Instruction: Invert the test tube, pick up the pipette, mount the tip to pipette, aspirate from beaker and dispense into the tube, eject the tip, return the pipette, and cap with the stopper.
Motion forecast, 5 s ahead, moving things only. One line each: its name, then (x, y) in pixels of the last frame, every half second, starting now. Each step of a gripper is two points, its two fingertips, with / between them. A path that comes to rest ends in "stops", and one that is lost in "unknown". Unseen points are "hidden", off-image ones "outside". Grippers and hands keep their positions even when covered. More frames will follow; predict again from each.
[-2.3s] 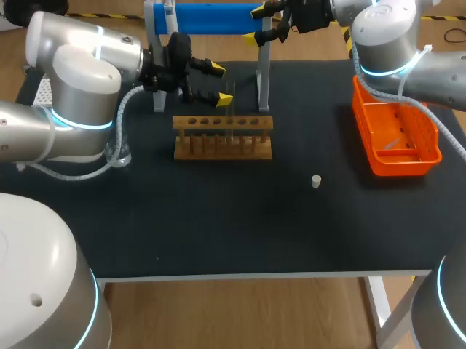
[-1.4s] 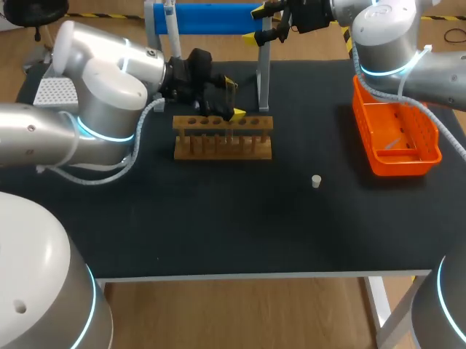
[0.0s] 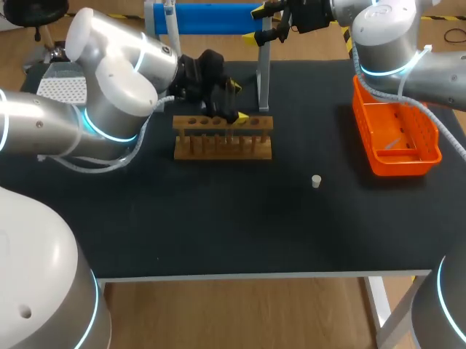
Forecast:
robot's right gripper: (242, 39)/(249, 18) (242, 39)/(249, 18) (242, 39)/(249, 18) (263, 60)/(271, 38) (321, 119)/(328, 96) (350, 168)/(359, 142) (344, 189)/(357, 164) (336, 195)/(350, 170) (325, 195)/(338, 170) (318, 193)/(330, 172) (314, 188)/(323, 174)

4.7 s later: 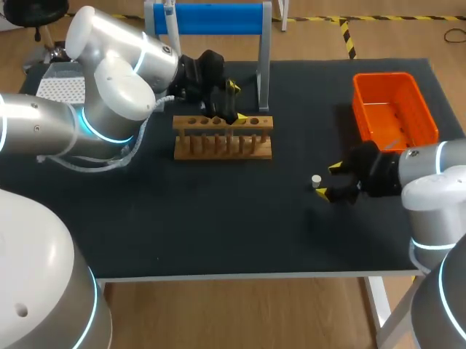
small white stopper: (316, 181) (316, 181) (316, 181) (316, 181) (316, 181) (316, 181) (315, 180) (311, 166) (305, 129) (293, 99) (274, 89)
robot's right gripper: (316, 192)/(327, 173) (312, 188)/(320, 174) (309, 188)/(317, 175) (309, 186)/(316, 175) (309, 187)/(316, 176) (308, 186)/(315, 176) (309, 183)/(313, 178) (304, 171)/(307, 166) (300, 130)/(302, 125) (287, 99)/(288, 94) (267, 81)/(267, 76)

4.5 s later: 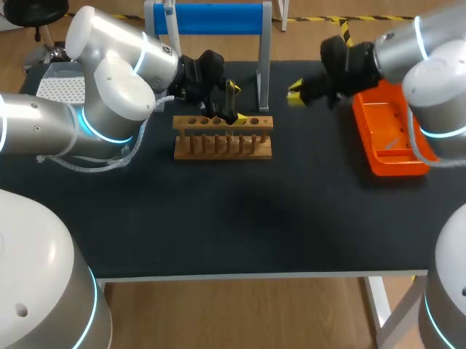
small white stopper: (293, 99) (274, 89) (256, 78) (244, 74) (237, 73) (234, 76) (231, 78) (231, 77) (230, 77) (231, 80) (231, 81)
robot's right gripper: (287, 99)/(288, 94) (267, 81)/(267, 76) (248, 75)/(248, 70) (236, 75)/(236, 70) (230, 74)/(230, 70) (227, 78)/(226, 74) (226, 81)/(225, 76) (225, 79)/(224, 74) (224, 78)/(224, 74) (225, 82)/(224, 77) (227, 88)/(227, 82)

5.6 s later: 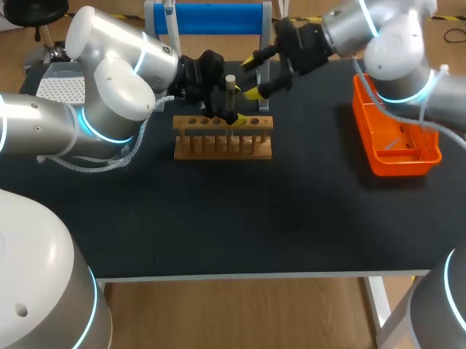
robot's right gripper: (244, 96)/(241, 71) (253, 88)/(249, 71) (243, 76)/(243, 76) (237, 75)/(237, 75) (234, 74)/(233, 74) (226, 71)/(226, 71) (223, 75)/(223, 75) (225, 76)/(225, 76) (226, 77)/(226, 77) (226, 76)/(226, 76) (229, 71)/(226, 62)

